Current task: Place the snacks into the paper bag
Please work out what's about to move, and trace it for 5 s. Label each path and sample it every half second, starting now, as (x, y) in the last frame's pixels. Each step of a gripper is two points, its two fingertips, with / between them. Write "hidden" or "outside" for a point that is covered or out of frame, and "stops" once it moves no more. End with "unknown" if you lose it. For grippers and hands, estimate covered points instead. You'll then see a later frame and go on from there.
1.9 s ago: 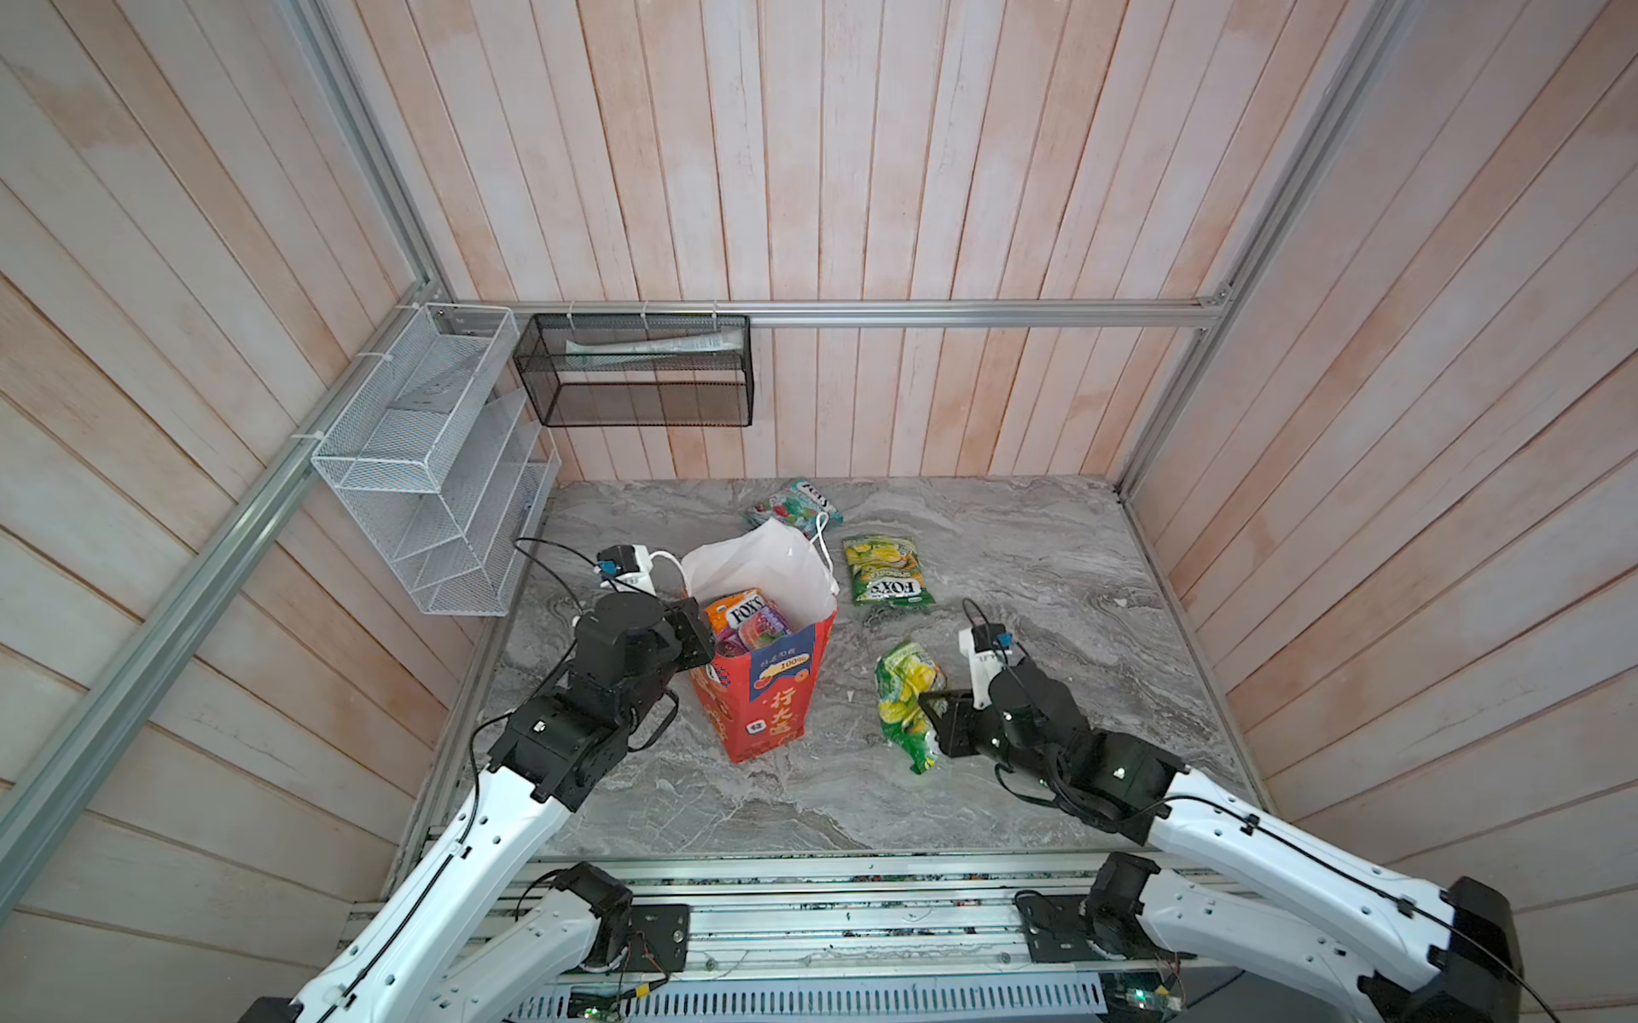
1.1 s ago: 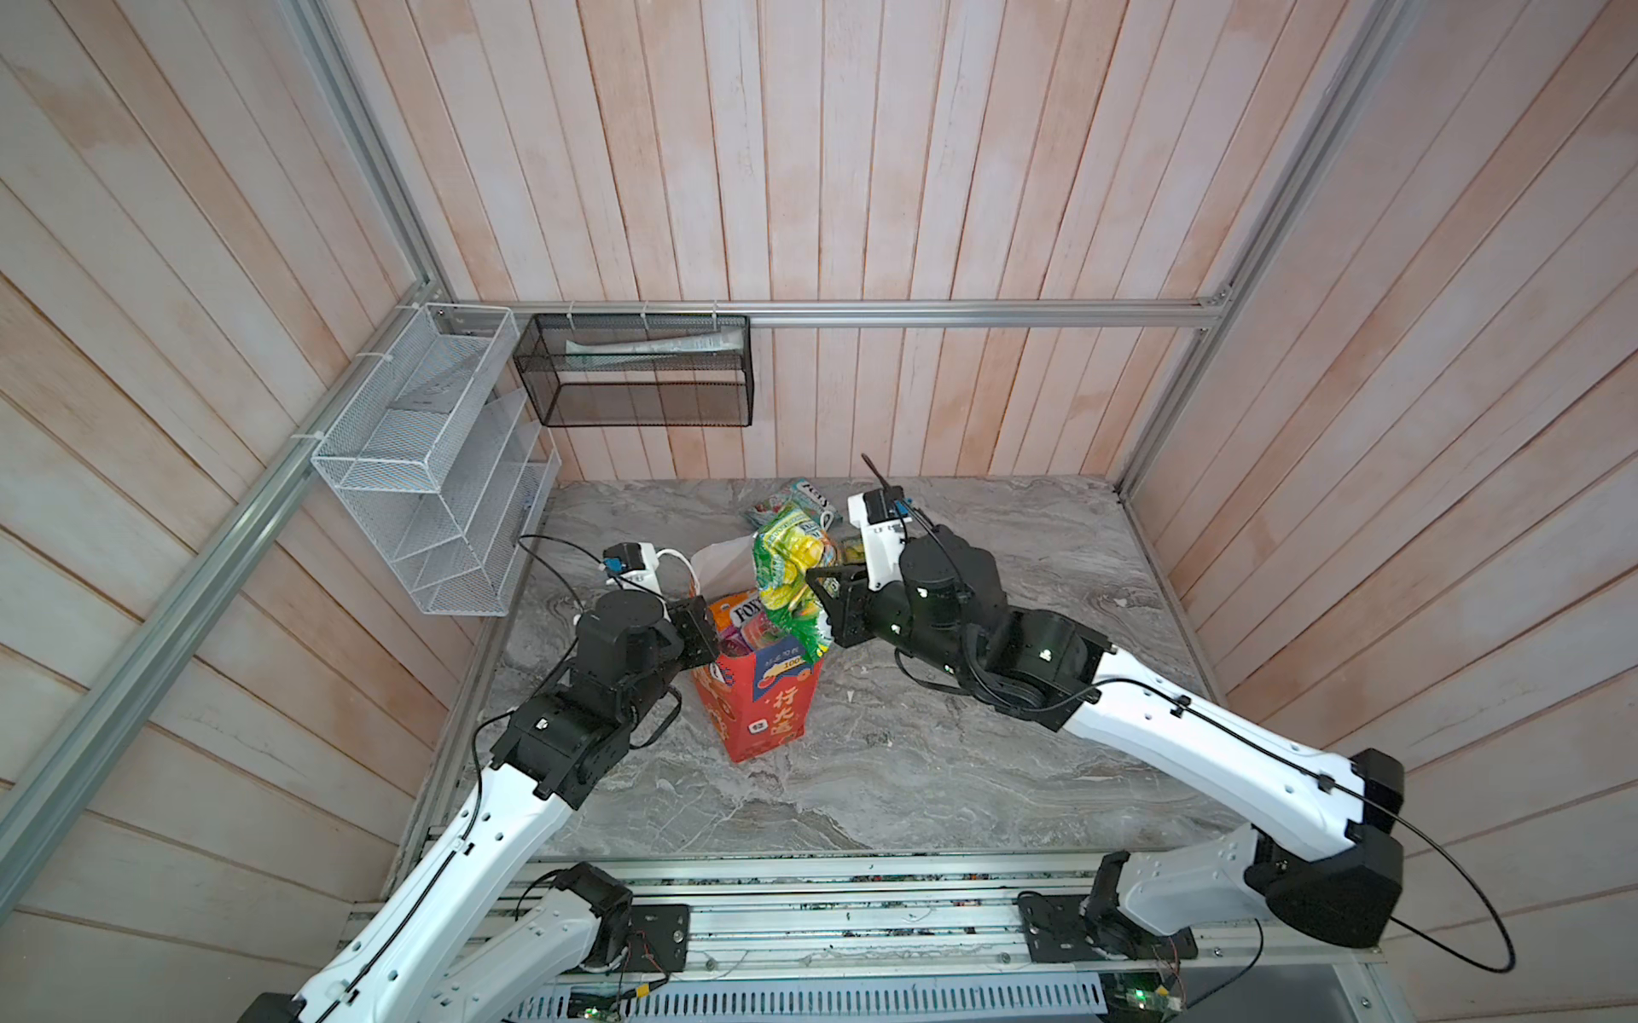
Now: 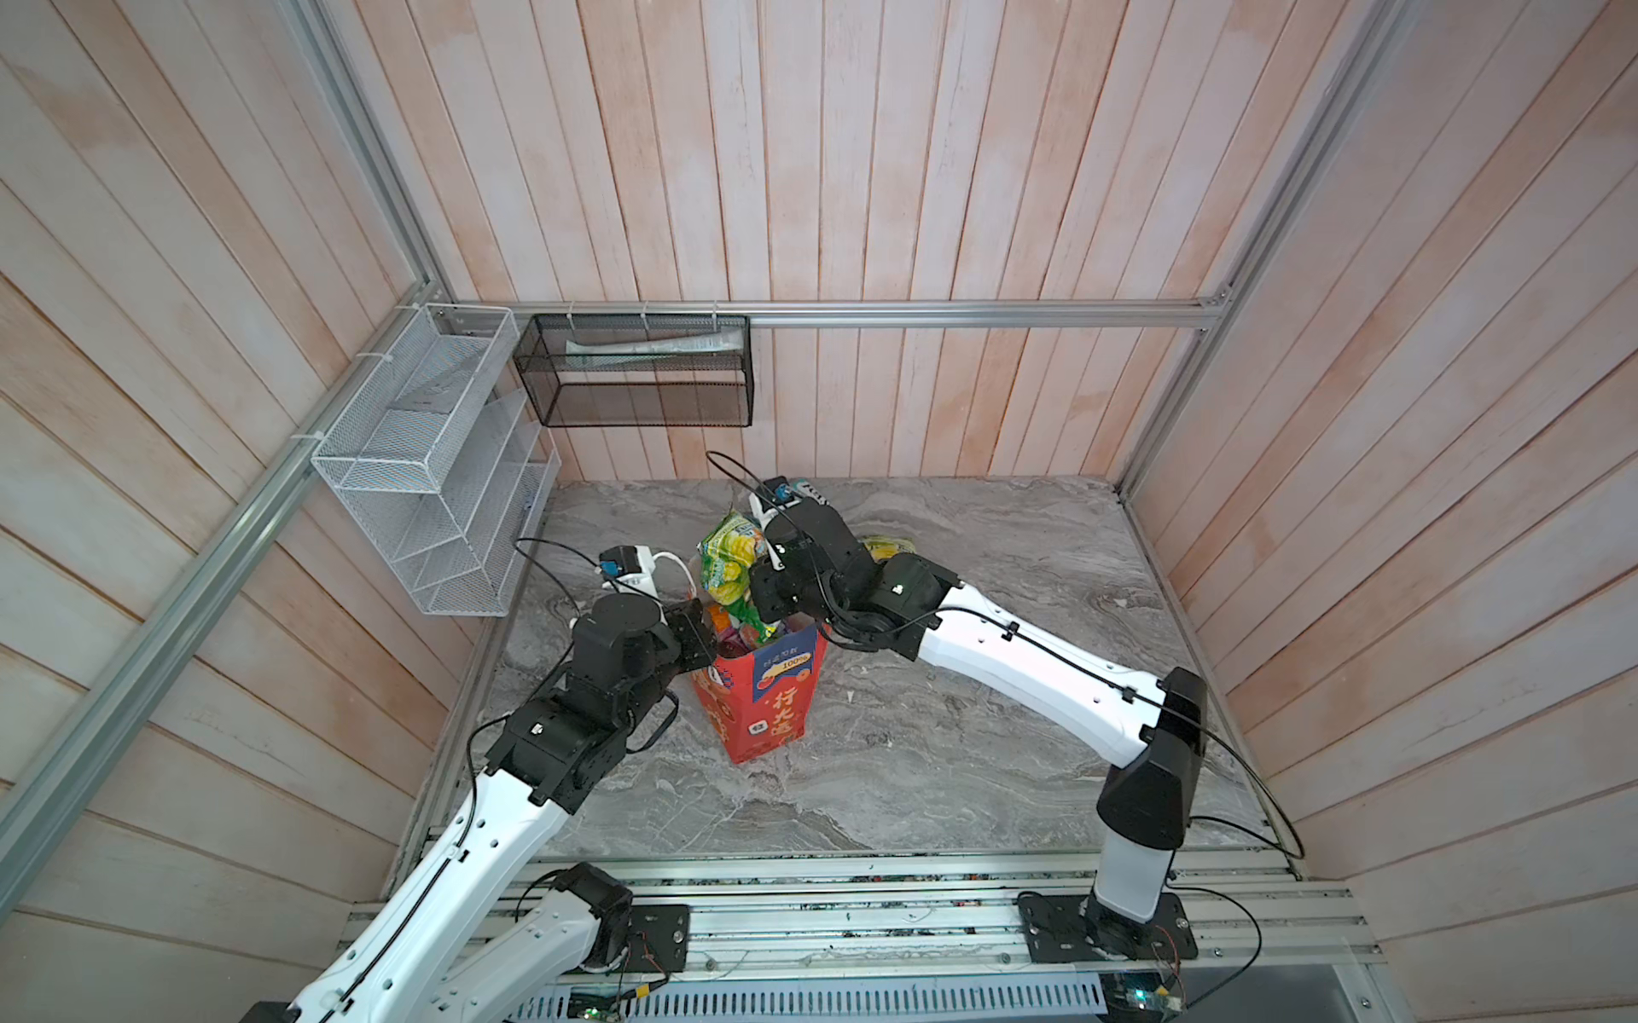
right gripper: (750, 573)/(755, 583) (756, 577)/(761, 589) (752, 578)/(768, 587) (820, 547)/(841, 553) (925, 502)/(948, 504) (908, 549)/(928, 535) (901, 572)/(922, 551) (899, 571)/(917, 554) (902, 580)/(913, 572) (905, 591)/(911, 584) (899, 571)/(904, 565)

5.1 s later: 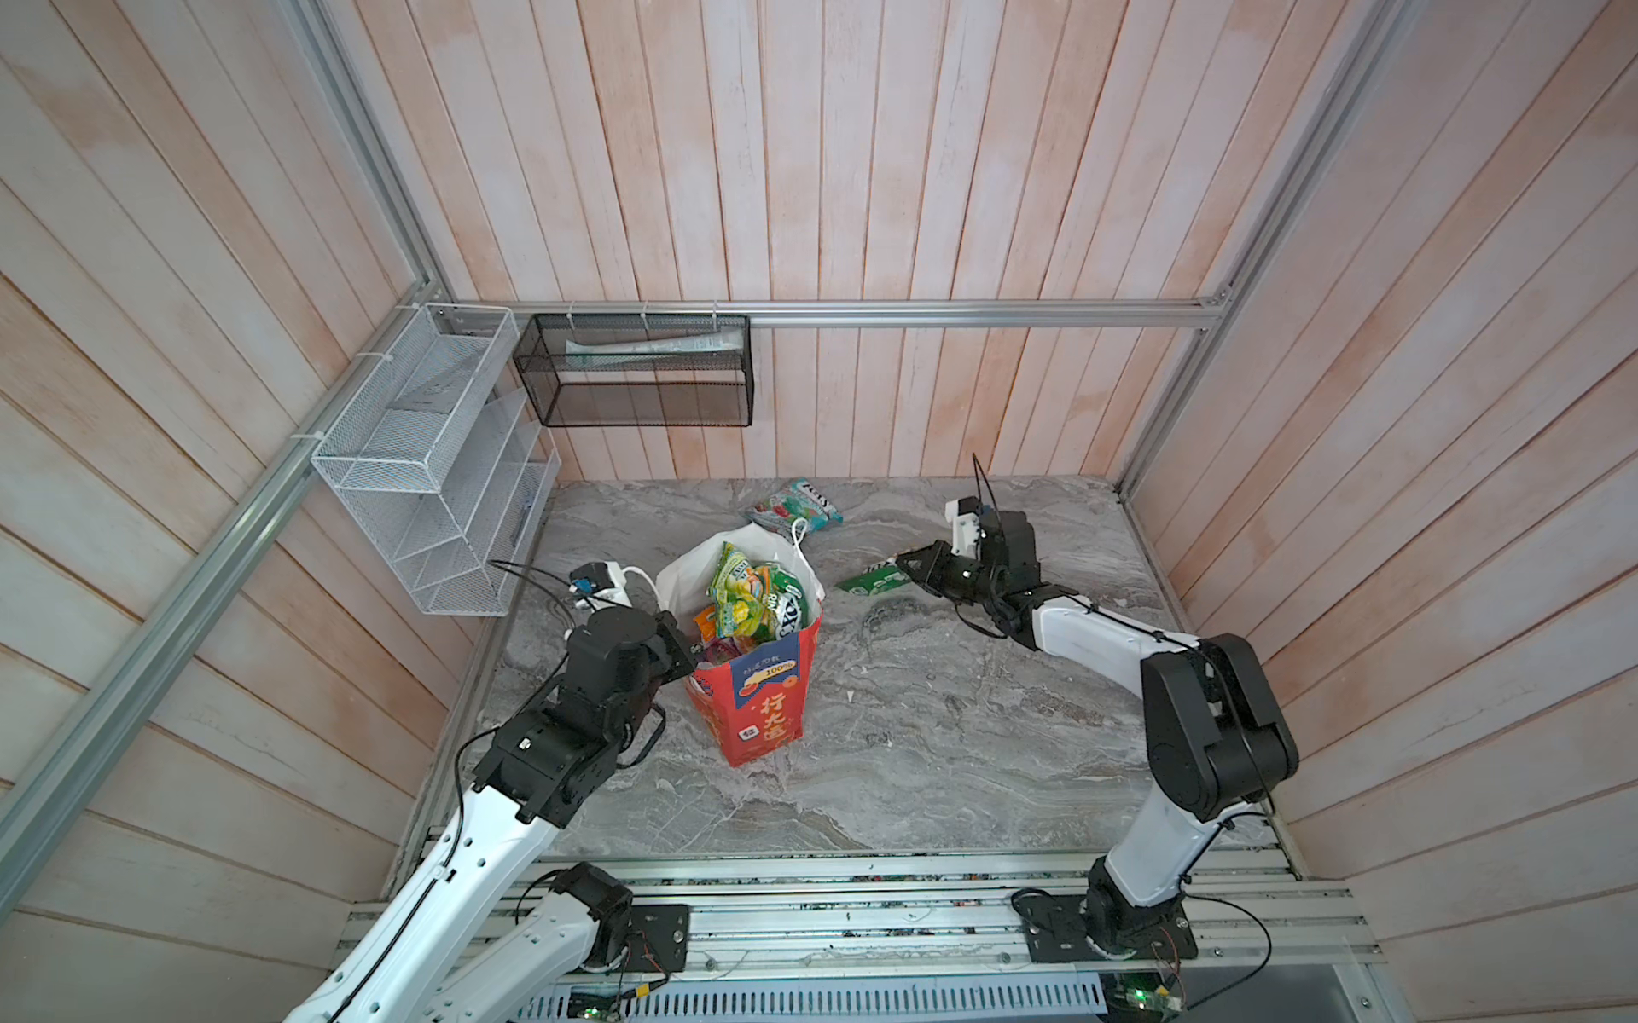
green Fox's candy packet: (878, 578) (855, 559) (827, 529) (765, 520) (711, 557) (723, 580) (724, 604) (711, 607) (711, 602) stops
right gripper: (896, 563)/(901, 558) (877, 548)/(882, 543) (853, 520)/(859, 515) (794, 506)/(802, 501) (736, 538)/(744, 533) (740, 560)/(748, 555) (727, 581)/(734, 576) (691, 592)/(708, 581) (685, 595)/(714, 579) (770, 545)/(796, 543) (783, 544)/(804, 544)

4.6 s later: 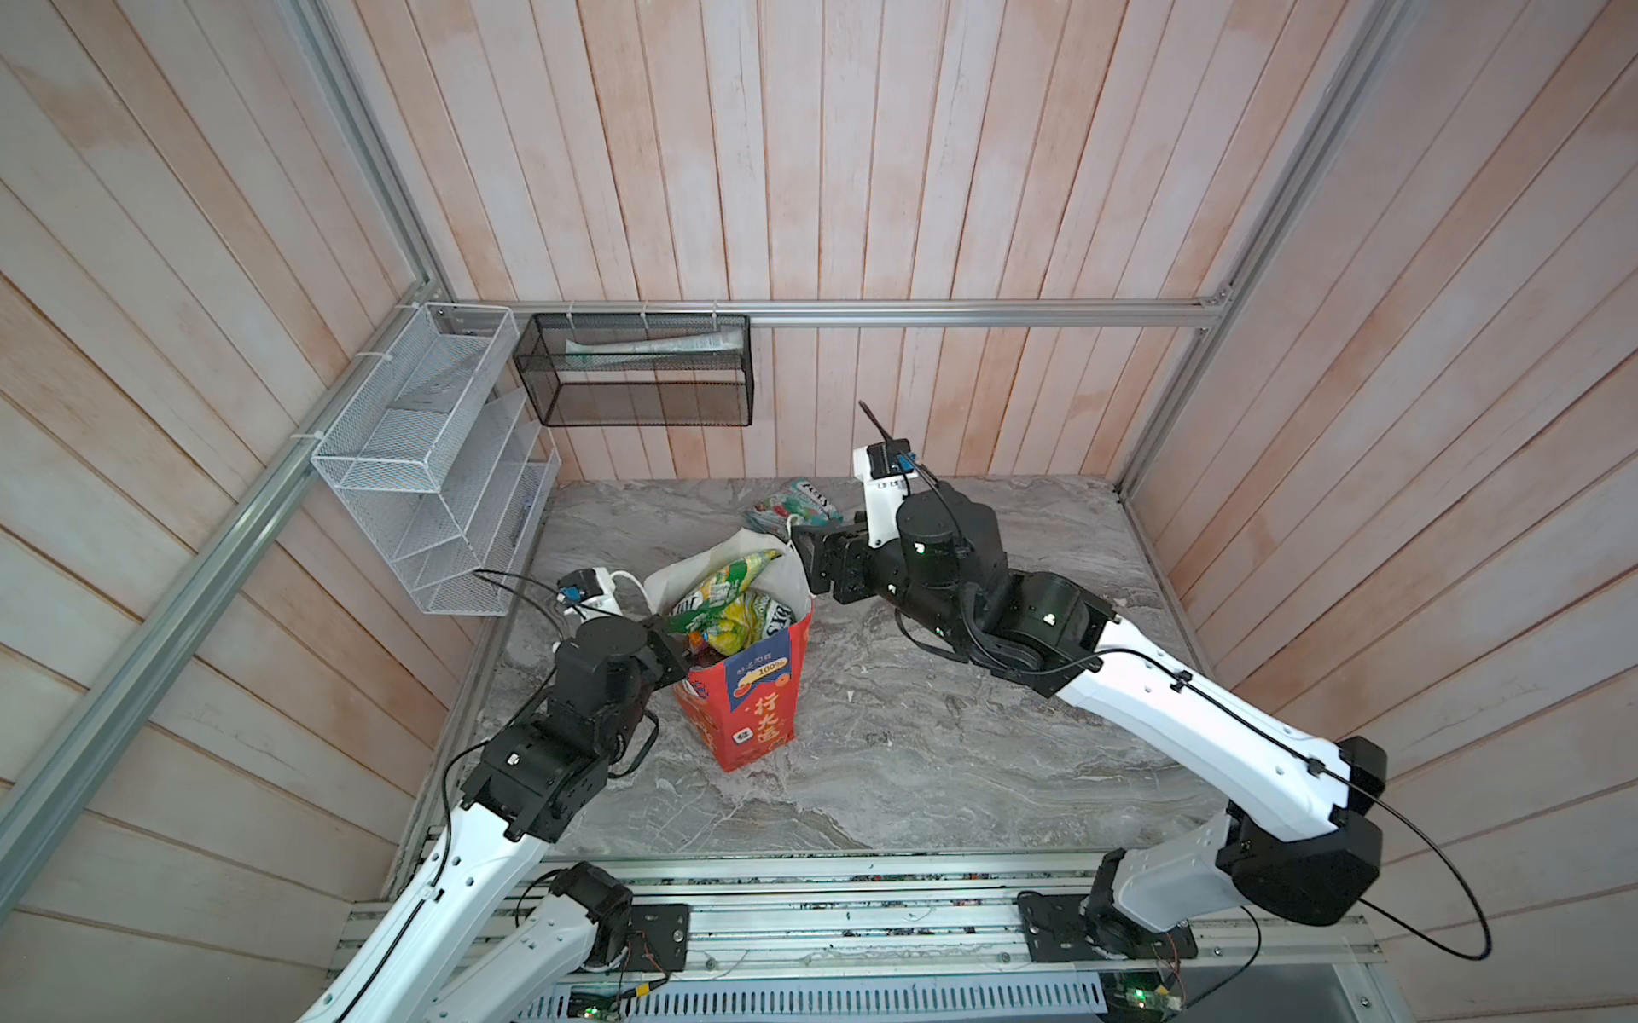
red paper bag: (734, 647) (729, 648) (724, 650) (734, 649) (781, 646) (828, 642) (866, 641) (871, 654) (875, 668) (895, 673) (915, 678)
yellow-green snack packet: (745, 624) (739, 625) (734, 627) (744, 626) (790, 620) (836, 615) (871, 616) (878, 633) (886, 650) (906, 656) (926, 662)
green Fox's candy packet: (719, 591) (712, 594) (706, 596) (717, 595) (770, 588) (823, 581) (861, 577) (867, 592) (873, 606) (888, 613) (904, 619)
left gripper: (653, 616)/(660, 621) (640, 606)/(648, 612) (629, 602)/(637, 607) (639, 609)/(647, 614) (700, 584)/(706, 590) (760, 559)/(766, 566) (806, 542)/(815, 550) (765, 557)/(801, 568) (724, 573)/(788, 586) (744, 550)/(791, 566) (763, 527)/(794, 545)
right gripper: (791, 532)/(816, 535) (781, 548)/(801, 546) (775, 557)/(788, 552) (790, 545)/(798, 542) (836, 545)/(844, 541) (882, 545)/(890, 540) (922, 548)/(930, 543) (950, 571)/(958, 565) (978, 593)/(985, 588) (987, 592)/(995, 586) (996, 590)/(1004, 585)

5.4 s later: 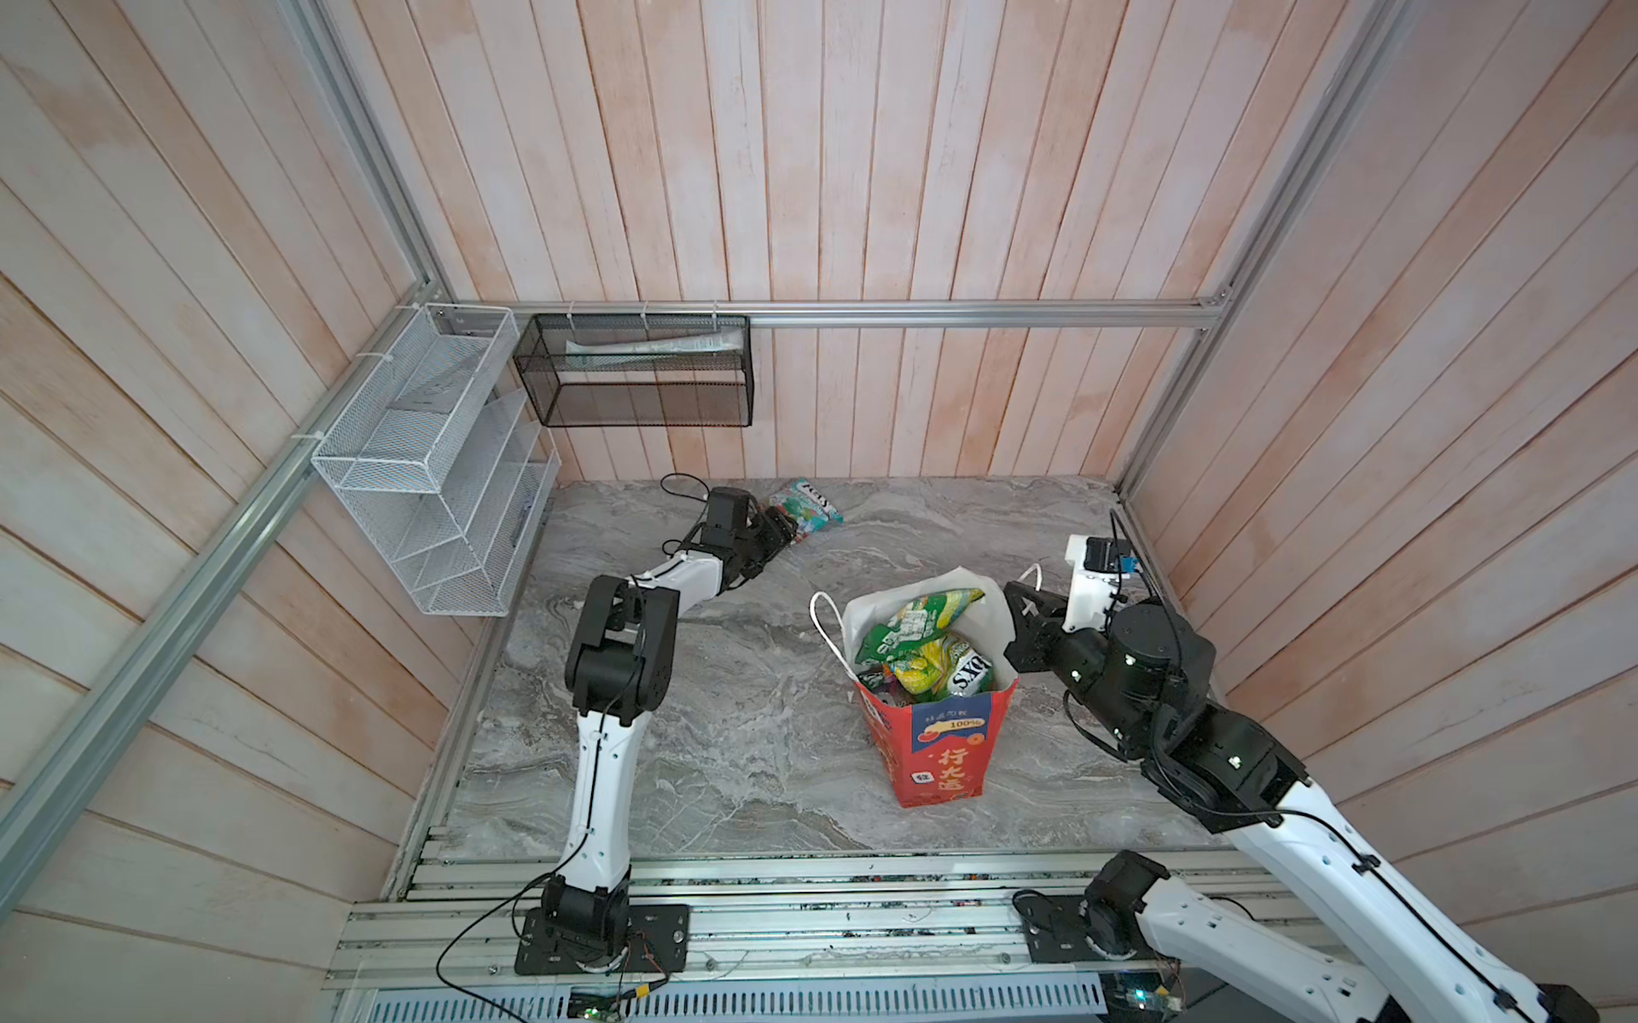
teal snack packet: (801, 511) (801, 510) (800, 514) (782, 534) (763, 538) (763, 524) (868, 567) (914, 602) (926, 627) stops
left gripper: (778, 509)/(796, 529) (774, 520)/(785, 534) (768, 533)/(774, 540) (758, 529)/(764, 536) (754, 507)/(759, 515) (765, 494)/(770, 501) (874, 539)/(878, 547) (932, 584)/(935, 591) (943, 606)/(946, 614) stops

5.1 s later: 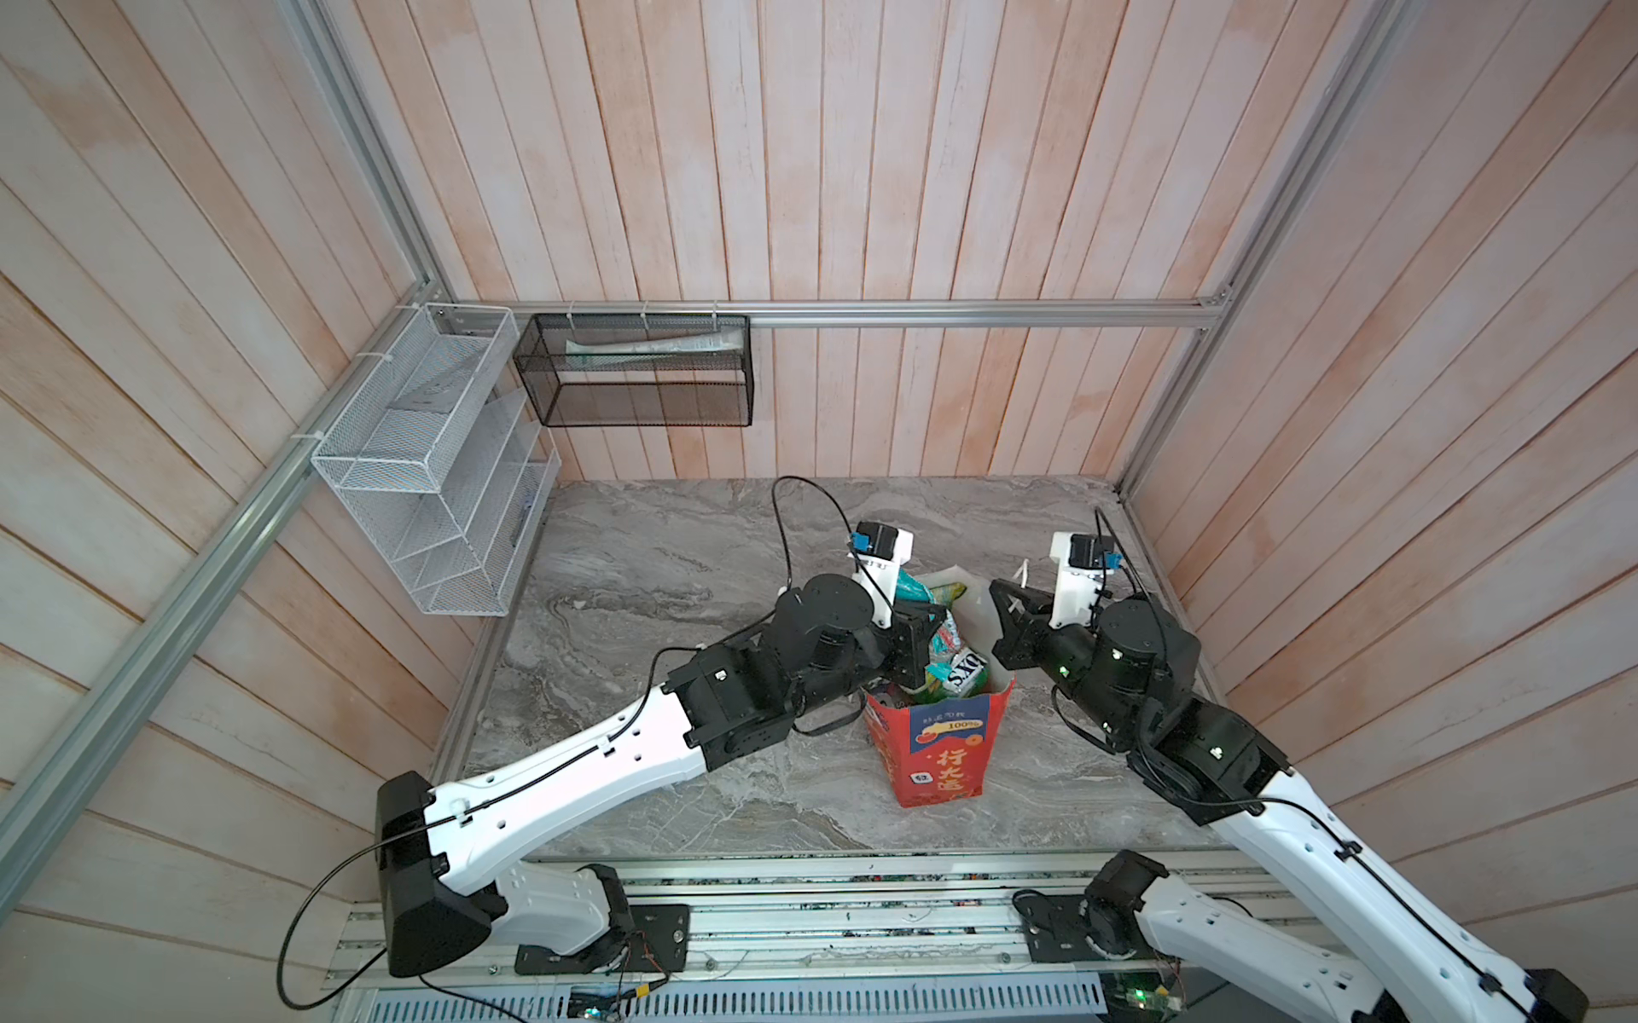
teal snack packet: (926, 629) (926, 629) (929, 634) (940, 652) (940, 659) (930, 660) (925, 662) (919, 667) stops
left gripper: (942, 609)/(944, 616) (944, 609)/(947, 616) (950, 611)/(952, 619) (965, 645)/(970, 655) (950, 643)/(957, 655) (958, 655)/(977, 670) (949, 651)/(976, 666) (947, 621)/(974, 630) (941, 615)/(961, 625) (942, 639)/(959, 649) (944, 624)/(969, 634)

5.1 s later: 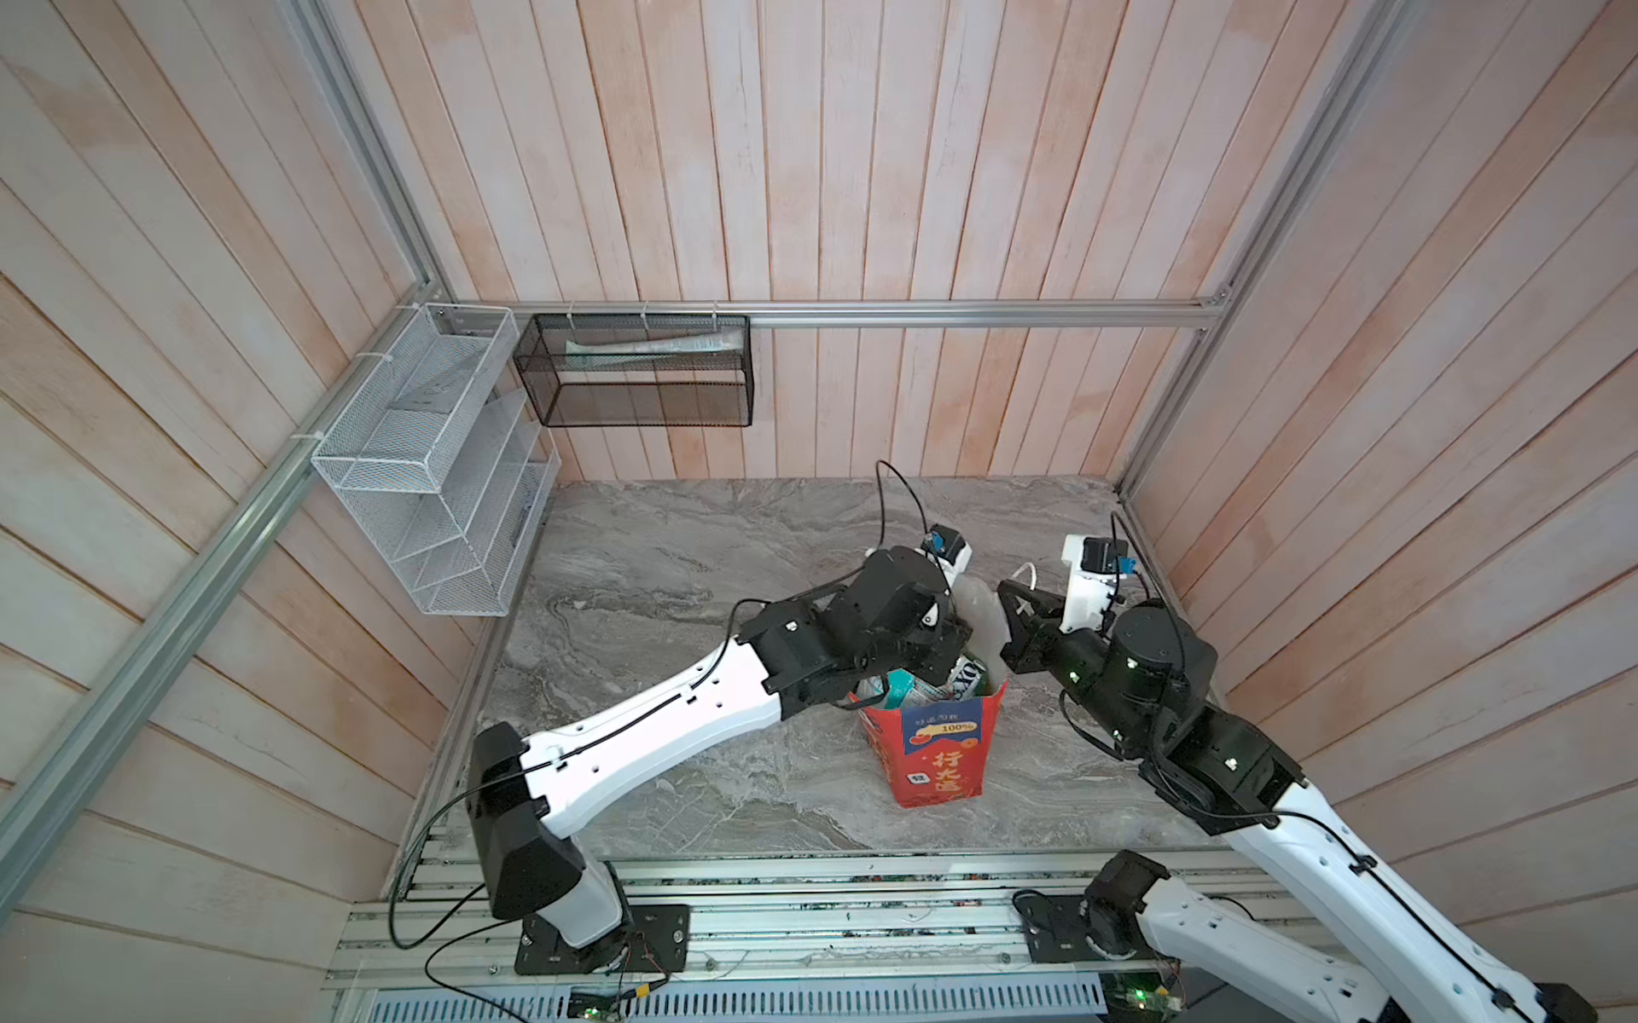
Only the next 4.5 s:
red paper bag: (929, 683) (929, 683) (929, 683) (929, 683) (929, 683) (927, 683) (898, 650) (864, 636) (847, 629) (850, 637)
yellow-green snack packet: (944, 675) (944, 675) (944, 675) (944, 675) (944, 675) (943, 675) (916, 645) (880, 624) (865, 616) (865, 624)
green Fox's candy packet: hidden (909, 624) (909, 624) (909, 624) (909, 624) (909, 624) (881, 583) (851, 570) (842, 570) (842, 583)
teal snack packet: (909, 670) (904, 665) (904, 665) (904, 665) (904, 665) (904, 665) (893, 627) (854, 609) (827, 604) (819, 614)
left gripper: (944, 621)/(970, 632) (875, 596)/(901, 591) (819, 609)/(847, 606) (817, 612)/(834, 613) (810, 609)/(819, 611) (820, 598)/(828, 602) (842, 554)/(850, 559) (805, 528)/(813, 535) (768, 514)/(775, 522) (775, 537)/(783, 545)
right gripper: (996, 586)/(1003, 581) (996, 586)/(1003, 581) (996, 586)/(1003, 581) (996, 586)/(1003, 581) (994, 586)/(1002, 581) (986, 586)/(994, 581) (944, 553)/(951, 548) (918, 541)/(925, 536) (914, 545)/(921, 540) (921, 565)/(929, 560)

